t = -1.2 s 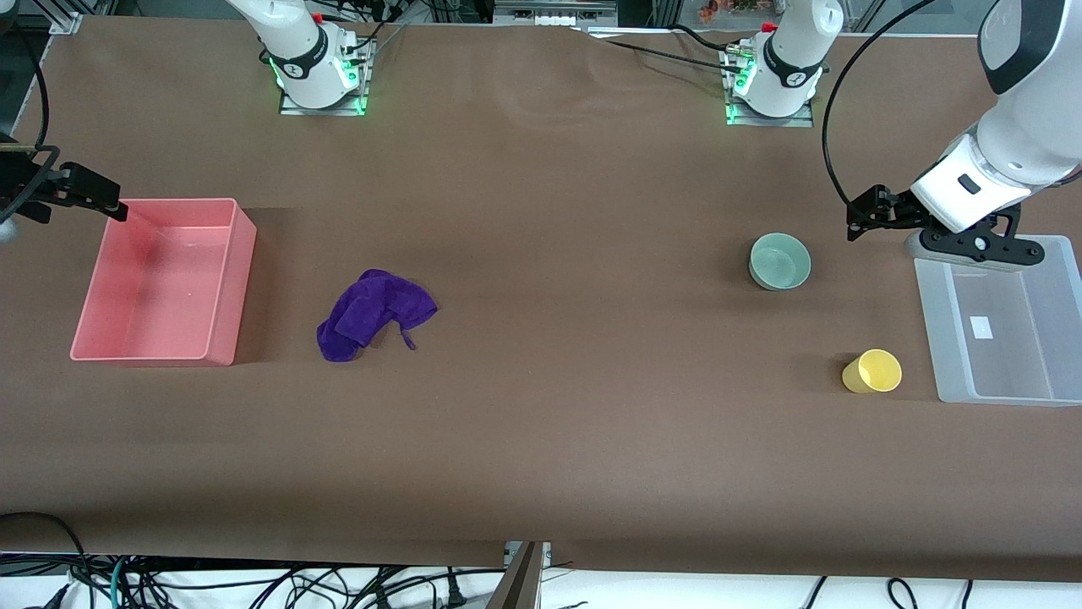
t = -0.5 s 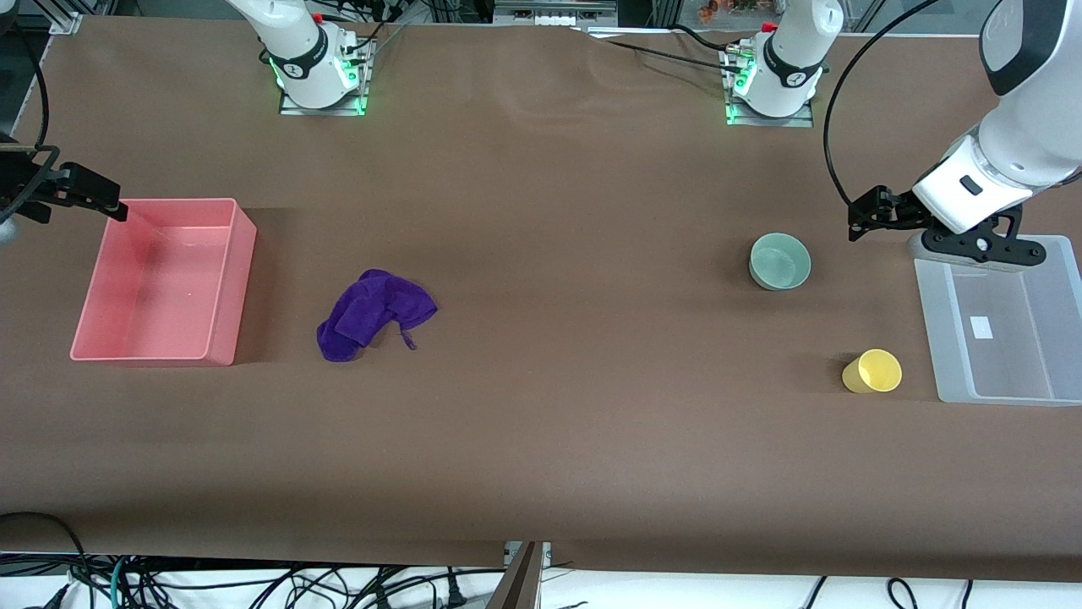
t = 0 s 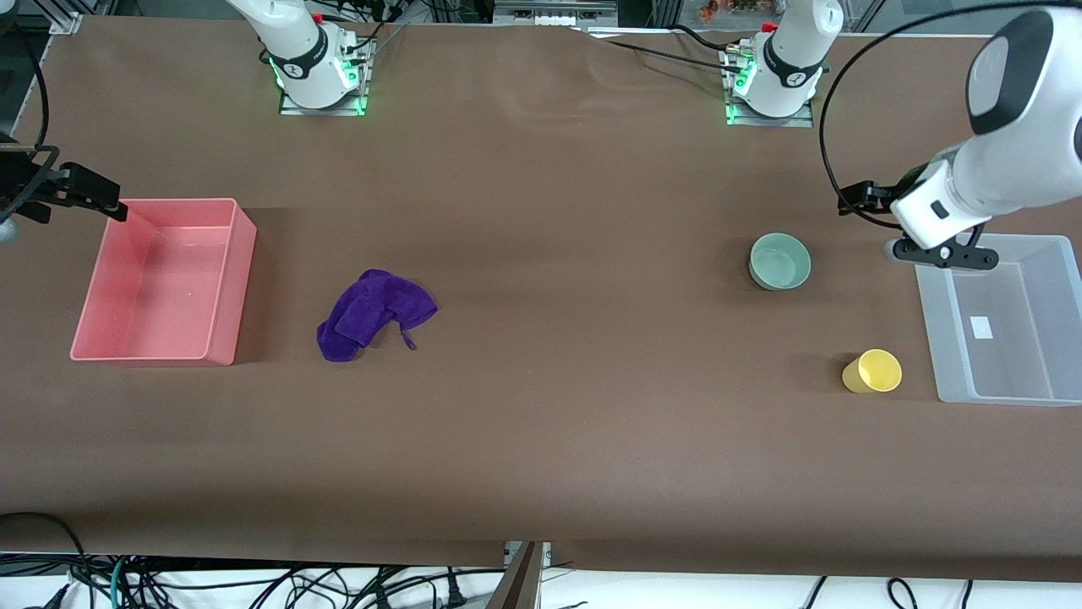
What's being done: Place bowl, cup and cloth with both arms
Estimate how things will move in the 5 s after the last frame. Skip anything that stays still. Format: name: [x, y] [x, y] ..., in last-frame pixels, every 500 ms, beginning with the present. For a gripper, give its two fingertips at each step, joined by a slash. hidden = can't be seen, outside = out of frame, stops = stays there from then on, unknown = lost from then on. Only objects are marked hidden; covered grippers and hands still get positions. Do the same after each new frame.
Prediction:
green bowl: [779, 261] [779, 261] [779, 261] [782, 262] [811, 258] [875, 250] [916, 273] [958, 296] [986, 311] hidden hidden
purple cloth: [375, 313] [375, 313] [375, 313] [375, 313] [375, 313] [375, 313] [373, 313] [371, 313] [349, 310] [290, 300] [231, 290]
robot's left gripper: [843, 209]/[900, 216] [815, 246]/[863, 251] [786, 264]/[826, 273] [802, 273]/[818, 277] [821, 270]/[823, 270] [936, 256]/[938, 257] [1031, 278]/[1033, 279] [1011, 322]/[1013, 323] [1026, 318]/[1052, 330] [951, 331]/[1003, 357] [886, 364]/[927, 382]
robot's right gripper: [50, 216]/[121, 215] [50, 216]/[121, 215] [110, 247]/[174, 242] [272, 294]/[326, 294] [312, 295]/[359, 295] [336, 287]/[379, 290] [351, 286]/[392, 290] [371, 290]/[383, 291] [349, 285]/[352, 285] [156, 252]/[159, 252] [102, 249]/[107, 247]

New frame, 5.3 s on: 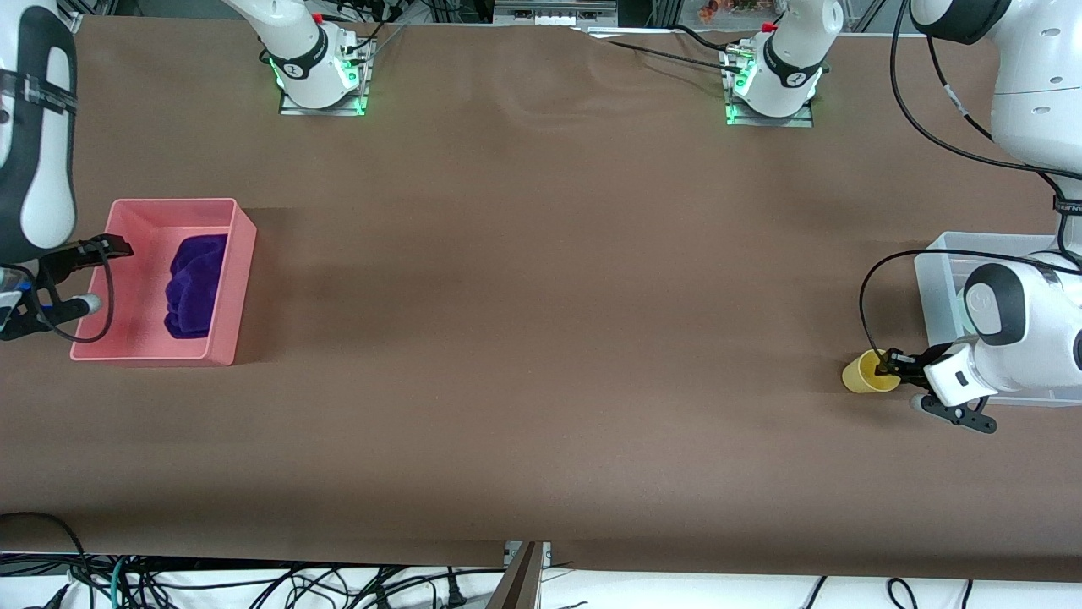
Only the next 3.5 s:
yellow cup: [872, 370] [936, 334] [985, 306] [989, 307] stops
robot's left gripper: [876, 369]/[898, 377] [902, 359]/[904, 360] [1036, 307]/[1038, 308] [1045, 308]/[1047, 309] [1016, 307]/[1029, 313] [1000, 292]/[1050, 317] [906, 253]/[966, 273] [894, 246]/[959, 260]
robot's right gripper: [101, 259]/[127, 250] [90, 251]/[149, 232] [6, 229]/[89, 215] [32, 222]/[110, 212] [54, 216]/[129, 207] stops

